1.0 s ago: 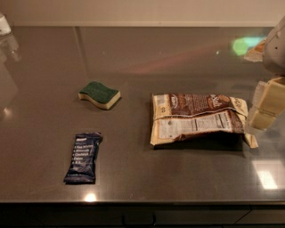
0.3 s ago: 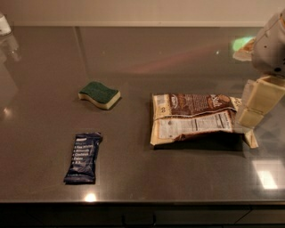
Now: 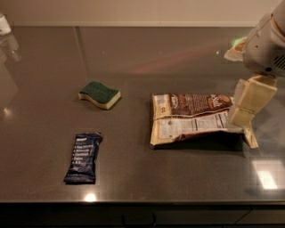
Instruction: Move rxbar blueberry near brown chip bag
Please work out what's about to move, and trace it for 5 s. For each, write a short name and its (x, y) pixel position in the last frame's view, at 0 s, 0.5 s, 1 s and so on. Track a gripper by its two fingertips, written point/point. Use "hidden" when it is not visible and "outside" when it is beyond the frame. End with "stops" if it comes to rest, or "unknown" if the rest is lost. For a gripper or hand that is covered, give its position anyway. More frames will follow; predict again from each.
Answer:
dark blue RXBAR snack bar: (83, 159) (83, 159) (83, 159) (83, 159) (83, 159) (83, 159) (83, 159) (81, 159) (77, 161) (79, 159) (86, 158)
robot gripper with yellow fingers: (231, 130)/(226, 57) (189, 139)/(181, 70) (162, 148)/(154, 81) (137, 159)/(128, 94) (117, 168)/(106, 106) (106, 174)/(93, 112) (98, 176)/(84, 117) (90, 173)/(80, 128) (83, 165)/(77, 137) (85, 161)/(81, 138) (93, 158)/(90, 136)

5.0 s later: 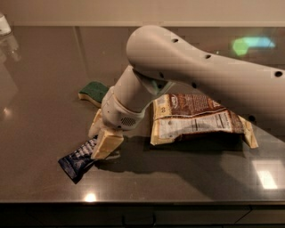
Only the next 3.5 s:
dark blue RXBAR snack bar: (86, 158) (90, 153) (104, 132) (123, 113) (143, 99) (157, 97) (163, 97) (147, 105)
robot gripper with yellow fingers: (93, 158)/(90, 136) (98, 141)/(96, 134) (109, 118)/(107, 115) (124, 99)/(122, 96) (142, 85)/(140, 82) (157, 82)/(155, 79) (166, 82)/(164, 80) (166, 96)/(167, 62)

